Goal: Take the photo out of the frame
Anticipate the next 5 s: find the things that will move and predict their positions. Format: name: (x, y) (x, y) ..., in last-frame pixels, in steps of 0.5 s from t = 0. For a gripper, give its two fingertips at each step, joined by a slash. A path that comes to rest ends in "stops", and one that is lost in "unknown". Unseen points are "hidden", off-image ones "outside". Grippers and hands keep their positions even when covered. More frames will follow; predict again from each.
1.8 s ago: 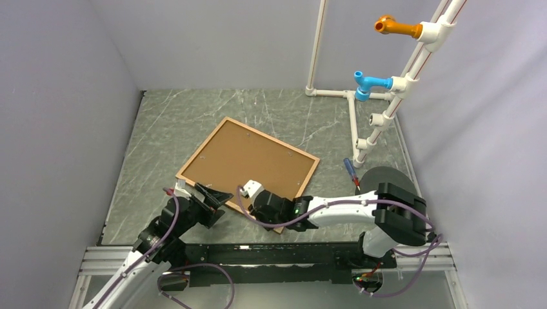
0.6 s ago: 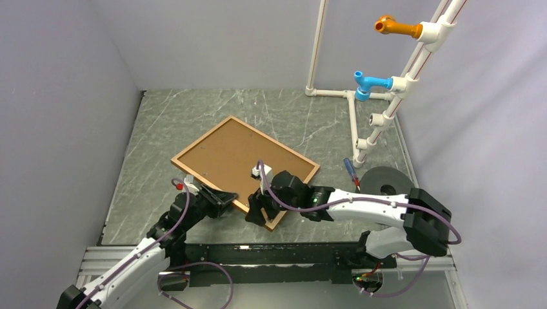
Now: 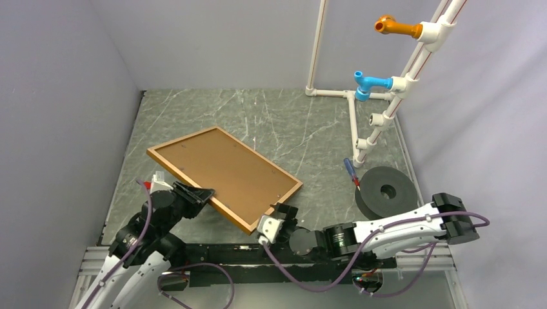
wooden picture frame: (229, 172) (225, 173) (224, 174) (223, 174) (225, 165) (226, 157) (232, 156) (235, 163) (231, 172) (227, 181) (226, 184)
photo of building and sky: hidden hidden hidden hidden hidden hidden (232, 156) (235, 163) (231, 172) (227, 181) (226, 184)
clear cover sheet: hidden hidden hidden hidden hidden hidden (232, 156) (235, 163) (231, 172) (227, 181) (226, 184)
robot's left gripper: (210, 194)/(213, 190) (205, 194)/(208, 189) (204, 194)/(207, 189) (201, 194)/(209, 182) (163, 189)/(173, 177) (144, 198)/(155, 185) (148, 197)/(160, 184) (152, 195)/(164, 182) (154, 196)/(167, 183) (157, 196)/(170, 183) (158, 196)/(172, 184)
robot's right gripper: (258, 234)/(270, 205) (255, 221)/(268, 200) (250, 214)/(259, 198) (251, 207)/(254, 201) (256, 202)/(260, 195) (261, 195)/(266, 188) (265, 185)/(270, 179) (274, 184)/(277, 183) (274, 186)/(276, 188) (273, 195)/(275, 197) (273, 196)/(275, 198)

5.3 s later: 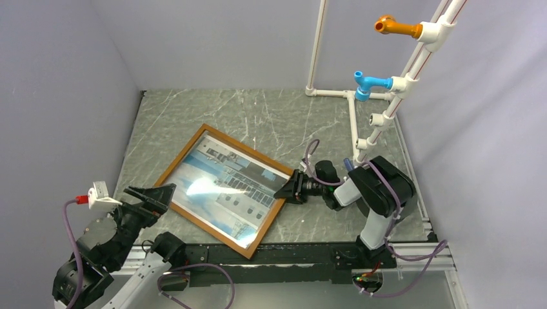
wooden picture frame: (226, 184) (227, 183) (227, 183) (227, 183) (227, 183) (230, 178) (234, 171) (246, 155) (266, 130) (275, 130) (287, 131)
robot's right gripper: (274, 195)/(278, 199) (285, 200)/(303, 205) (273, 207)/(294, 212) (265, 208)/(281, 214) (270, 211)/(277, 214) (272, 211)/(277, 214) (275, 201)/(280, 205) (291, 176)/(295, 179) (309, 146)/(313, 150) (320, 151)/(324, 154) (331, 154)/(335, 157)

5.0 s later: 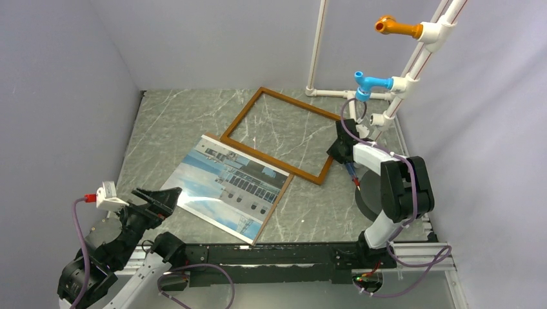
photo of building and sky: (227, 185) (227, 185) (227, 185) (227, 185) (227, 185) (226, 185) (218, 184) stops
brown backing board: (228, 184) (228, 184) (228, 184) (228, 184) (228, 184) (228, 183) (220, 182) stops
clear cover sheet: (227, 185) (227, 185) (227, 185) (227, 185) (227, 185) (226, 185) (218, 184) stops
robot's left gripper: (164, 199)/(179, 187) (167, 199)/(182, 188) (193, 202)/(210, 192) (210, 208)/(228, 199) (218, 204)/(234, 195) (218, 203)/(234, 195) (211, 200)/(227, 192) (211, 200)/(228, 192) (211, 201)/(228, 194) (213, 204)/(230, 197) (221, 209)/(239, 202)
robot's right gripper: (331, 154)/(335, 157) (333, 154)/(337, 157) (331, 154)/(334, 158) (319, 147)/(336, 158) (287, 180)/(304, 183) (280, 180)/(296, 184) (268, 174)/(284, 176) (266, 179)/(282, 180) (269, 172)/(286, 173) (267, 176)/(285, 177) (269, 195)/(284, 198)

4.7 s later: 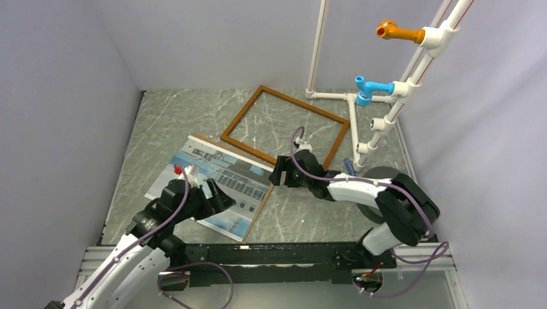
robot's left gripper: (216, 208)/(234, 201) (222, 209)/(240, 202) (221, 202)/(239, 197) (219, 200)/(239, 194) (219, 210)/(238, 204) (219, 209)/(238, 203) (218, 207)/(237, 201) (214, 208)/(234, 202) (208, 217)/(227, 207) (201, 228)/(218, 211) (207, 228)/(222, 210)
robot's right gripper: (270, 178)/(288, 179) (264, 199)/(277, 203) (254, 207)/(267, 209) (253, 211)/(265, 214) (246, 215)/(255, 219) (245, 215)/(254, 219) (251, 191)/(268, 191) (271, 181)/(289, 183) (258, 182)/(270, 182) (253, 190)/(265, 189) (251, 189)/(262, 188)

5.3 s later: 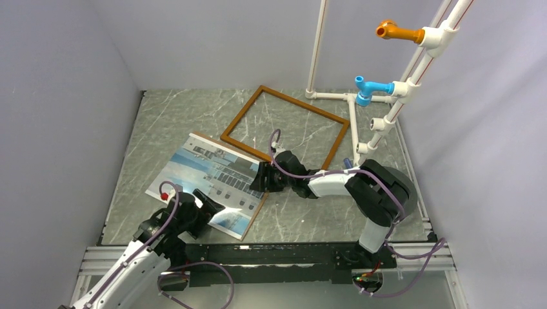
robot's left gripper: (209, 224)/(223, 207) (209, 221)/(222, 204) (210, 218)/(220, 206) (210, 216)/(220, 204) (210, 216)/(220, 203) (210, 216)/(219, 204) (209, 216)/(219, 204) (209, 216)/(220, 203) (206, 215)/(220, 199) (204, 209)/(219, 197) (207, 204)/(225, 192)
robot's right gripper: (250, 188)/(261, 187) (248, 188)/(260, 187) (259, 182)/(271, 184) (263, 209)/(269, 212) (257, 221)/(258, 222) (251, 217)/(253, 219) (248, 214)/(250, 217) (244, 213)/(245, 215) (245, 215)/(245, 215) (249, 217)/(249, 217) (251, 219)/(251, 219)

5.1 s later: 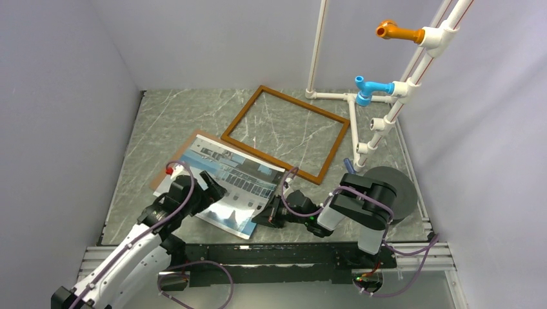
photo of building and sky: (221, 184) (221, 184) (221, 184) (222, 184) (227, 184) (248, 184) (279, 172) (311, 160) (272, 147) (223, 129) (216, 162)
robot's left gripper: (206, 201)/(224, 190) (181, 176)/(198, 160) (170, 161)/(184, 144) (172, 159)/(184, 143) (172, 157)/(184, 140) (172, 155)/(184, 139) (172, 155)/(184, 138) (173, 154)/(184, 137) (168, 136)/(180, 118) (149, 122)/(168, 108) (154, 135)/(173, 122)
robot's right gripper: (252, 220)/(252, 220) (251, 221)/(252, 221) (251, 221)/(251, 221) (251, 221)/(251, 221) (254, 219)/(254, 219) (277, 211)/(277, 211) (313, 200)/(313, 200) (327, 174)/(328, 174) (268, 160)/(269, 160) (233, 141)/(233, 141) (244, 184)/(244, 184)

